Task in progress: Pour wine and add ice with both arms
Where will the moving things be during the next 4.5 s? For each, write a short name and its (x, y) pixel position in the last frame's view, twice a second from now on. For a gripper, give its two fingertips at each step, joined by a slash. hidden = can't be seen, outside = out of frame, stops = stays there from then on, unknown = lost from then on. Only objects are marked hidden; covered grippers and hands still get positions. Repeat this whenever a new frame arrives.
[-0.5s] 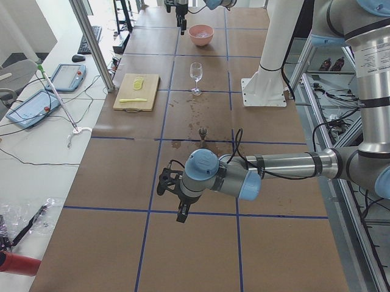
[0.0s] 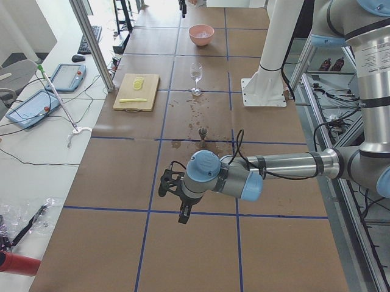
robot's left gripper: (182, 218)/(188, 195) (185, 216)/(191, 194) (194, 211)/(198, 190) (194, 216)/(196, 193) (193, 218)/(195, 194) (191, 216)/(193, 192) (189, 214)/(192, 191) stops
robot's right gripper: (185, 20)/(182, 13) (193, 12)/(191, 5) (198, 6)/outside (205, 5)/outside (207, 6)/(205, 1) (205, 6)/(203, 1) (205, 7)/(203, 2) (208, 7)/(206, 2) (207, 6)/(205, 1) (205, 4)/outside

